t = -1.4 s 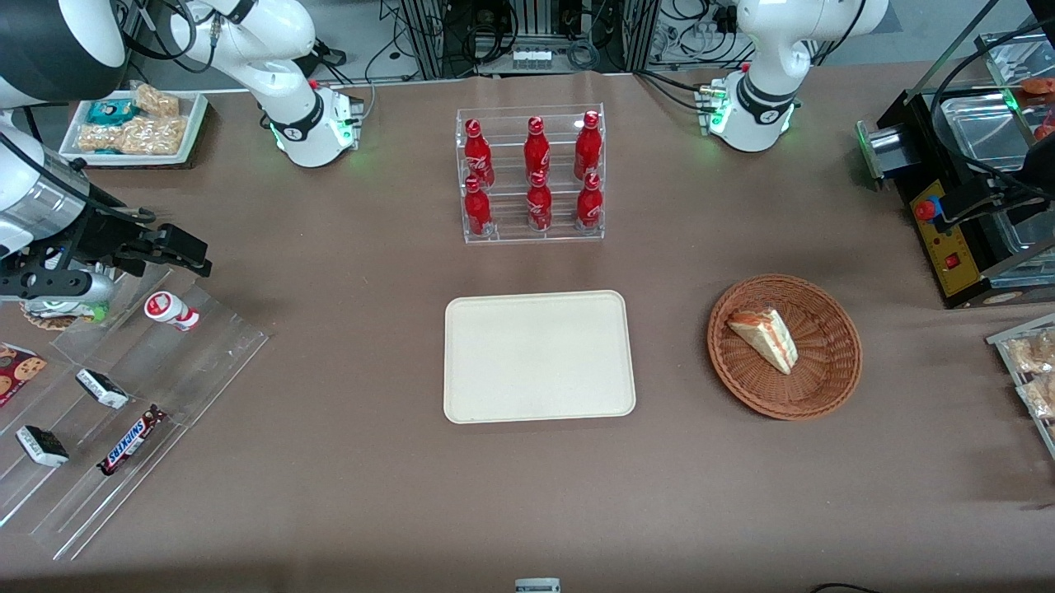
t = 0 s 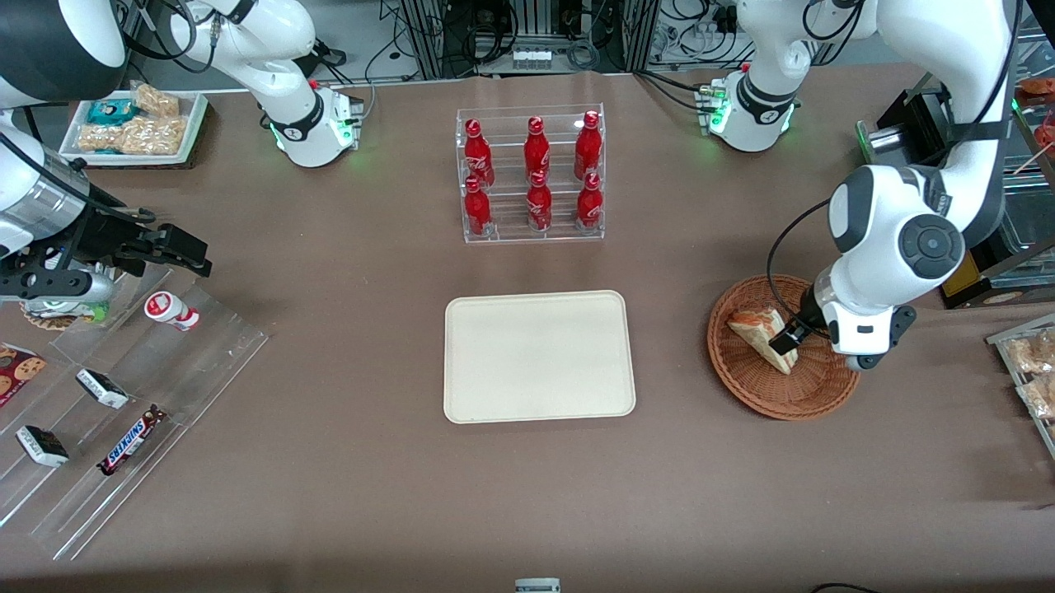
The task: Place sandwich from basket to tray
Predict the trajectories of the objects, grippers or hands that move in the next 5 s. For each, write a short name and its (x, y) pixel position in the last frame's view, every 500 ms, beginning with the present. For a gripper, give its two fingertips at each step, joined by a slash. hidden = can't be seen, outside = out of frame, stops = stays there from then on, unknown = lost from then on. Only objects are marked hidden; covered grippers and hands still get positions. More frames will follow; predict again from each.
triangular sandwich: (765, 338) (765, 339) (765, 345) (728, 343) (627, 337) (564, 351) (544, 354) stops
gripper: (777, 343)/(807, 309) (760, 337)/(789, 305) (762, 338)/(775, 323) (749, 329)/(756, 323) (605, 303)/(612, 301) (560, 329)/(566, 329) (541, 335)/(549, 335) (530, 346)/(564, 344) (626, 372)/(677, 352) (795, 305)/(852, 279) (893, 241)/(954, 229)

